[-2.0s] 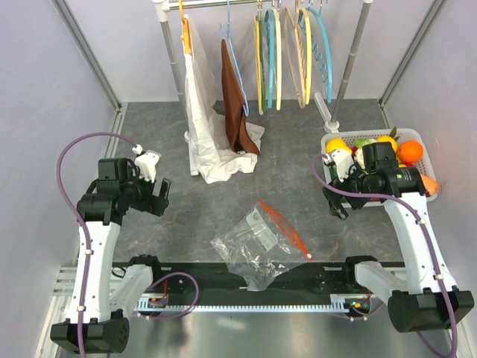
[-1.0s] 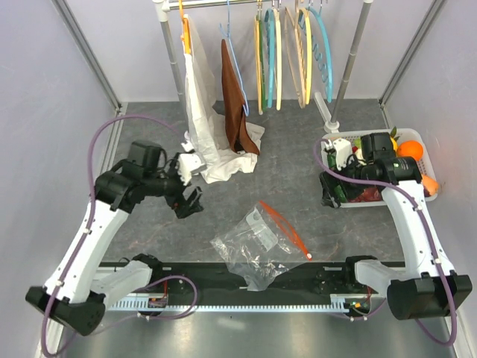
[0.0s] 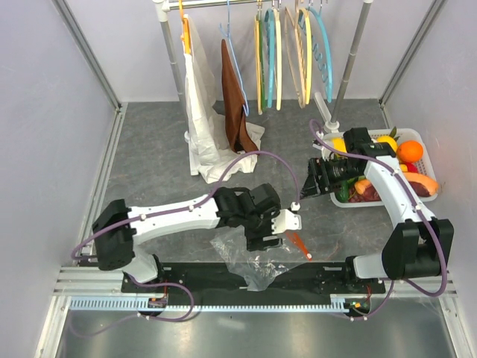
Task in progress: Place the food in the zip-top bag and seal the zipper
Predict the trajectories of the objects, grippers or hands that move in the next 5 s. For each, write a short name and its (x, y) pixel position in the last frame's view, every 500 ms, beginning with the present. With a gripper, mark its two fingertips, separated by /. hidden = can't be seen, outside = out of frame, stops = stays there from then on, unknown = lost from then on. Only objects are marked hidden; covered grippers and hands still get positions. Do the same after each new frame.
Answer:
clear zip-top bag with orange zipper: (260, 246) (260, 246) (260, 246) (258, 245) (261, 229) (257, 233) (256, 233) (257, 233) (260, 230) (265, 217) (272, 183)
robot's left gripper: (264, 226)/(264, 249) (262, 237)/(262, 237) (257, 214)/(260, 241) (252, 229)/(253, 233) (255, 217)/(255, 217) (249, 221)/(249, 221) (248, 221)/(248, 221) (248, 221)/(248, 221) (251, 219)/(251, 219) (251, 214)/(252, 217) (234, 177)/(243, 199)
robot's right gripper: (299, 197)/(311, 195) (297, 200)/(308, 201) (296, 201)/(307, 202) (296, 202)/(307, 203) (294, 201)/(304, 204) (295, 200)/(300, 203) (296, 211)/(298, 212) (291, 212)/(293, 213) (286, 213)/(287, 213) (283, 199)/(283, 199) (290, 175)/(290, 175)

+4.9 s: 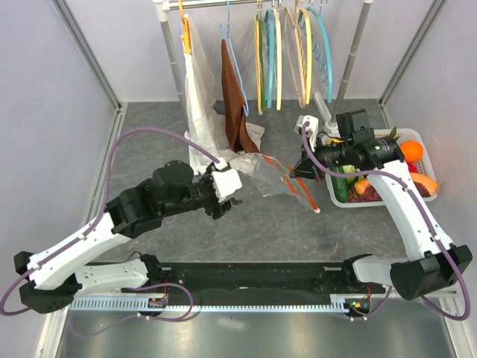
clear zip-top bag with orange zipper: (273, 181) (266, 196) (259, 204) (257, 206) (254, 209) (249, 213) (253, 215) (253, 220) stops
robot's left gripper: (235, 179)/(243, 201) (254, 197)/(251, 218) (279, 209)/(267, 230) (279, 211)/(267, 227) (273, 214)/(267, 221) (245, 223)/(245, 223) (245, 221)/(245, 221) (256, 222)/(256, 222) (260, 223)/(260, 223) stops
robot's right gripper: (290, 174)/(290, 174) (280, 185)/(280, 185) (273, 192)/(273, 192) (269, 194)/(269, 194) (267, 196)/(267, 196) (271, 196)/(271, 196) (286, 197)/(286, 197) (287, 188)/(303, 177) (334, 165)/(354, 158) (340, 137)/(359, 134) (328, 145)/(348, 142)

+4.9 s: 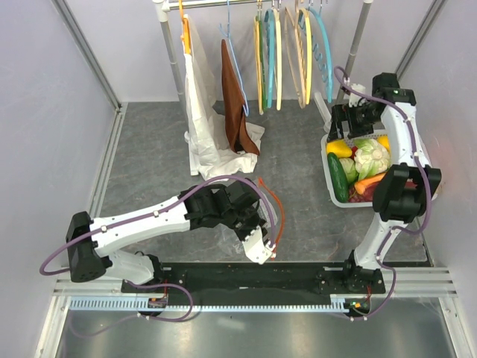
clear zip-top bag with orange zipper: (253, 221) (253, 221) (253, 221) (253, 221) (254, 220) (254, 219) (255, 216) (260, 214) stops
yellow pear: (338, 148) (339, 148) (340, 150) (343, 144) (331, 167) (308, 185) (286, 195) (277, 196) (276, 195) hidden hidden
robot's left gripper: (262, 224)/(262, 224) (262, 224)/(262, 224) (262, 224)/(262, 224) (262, 224)/(262, 224) (263, 221)/(263, 221) (264, 218)/(264, 218) (265, 216)/(265, 216) (268, 210)/(268, 210) stops
robot's right gripper: (329, 140)/(348, 137) (326, 148)/(347, 147) (328, 148)/(344, 148) (335, 135)/(349, 139) (325, 158)/(335, 164) (313, 190)/(317, 192) (282, 186)/(287, 189) (270, 194)/(279, 197) (268, 191)/(282, 189) (295, 165)/(310, 155) (332, 162)/(350, 157)

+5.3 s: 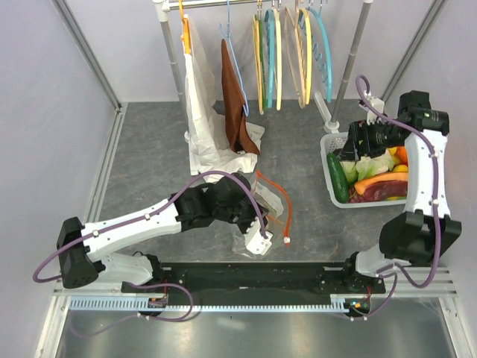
green cucumber: (338, 177) (338, 177) (338, 178) (340, 178) (345, 174) (317, 171) (296, 178) (280, 193) (271, 206) (267, 206) (267, 207)
robot's left gripper: (268, 213)/(268, 213) (268, 214)/(268, 214) (268, 214)/(268, 214) (268, 214)/(268, 214) (268, 214)/(268, 214) (268, 214)/(268, 214) (268, 211)/(268, 211) (267, 206)/(267, 206) stops
robot's right gripper: (338, 158)/(353, 154) (332, 158)/(346, 154) (325, 159)/(338, 155) (325, 168)/(333, 165) (341, 152)/(350, 150) (318, 153)/(324, 152) (281, 151)/(286, 148) (269, 175)/(275, 172) (266, 188)/(275, 181) (293, 141)/(306, 134) (351, 139)/(365, 140)

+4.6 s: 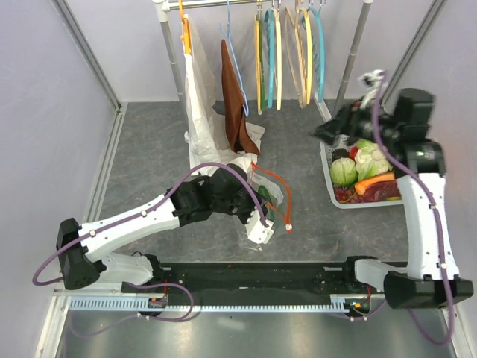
orange: hidden hidden (410, 151) (410, 151) (410, 152) (409, 152) (409, 147) (372, 127) (300, 157) (279, 183) (267, 200)
robot's right gripper: (310, 132)/(324, 126) (353, 139)/(368, 140) (388, 134)/(416, 134) (413, 147)/(442, 138) (404, 154)/(429, 142) (398, 160)/(421, 148) (401, 152)/(421, 143) (363, 134)/(382, 124) (298, 167)/(306, 157) (276, 190)/(280, 180) (267, 195)/(275, 182)

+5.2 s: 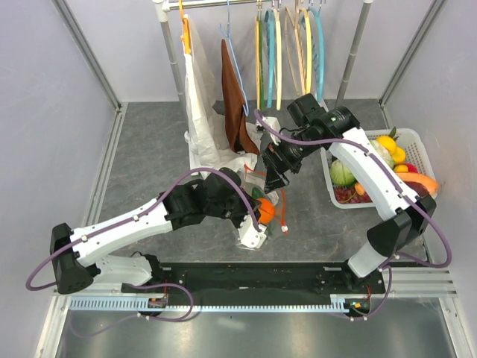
orange: (263, 211) (265, 216) (267, 219) stops
robot's right gripper: (265, 190)/(274, 175) (280, 182)/(290, 163) (305, 183)/(319, 169) (329, 176)/(344, 164) (368, 147)/(389, 142) (395, 136)/(417, 136) (385, 140)/(409, 143) (381, 139)/(406, 142) (377, 143)/(401, 148) (374, 148)/(399, 153) (377, 136)/(400, 141)

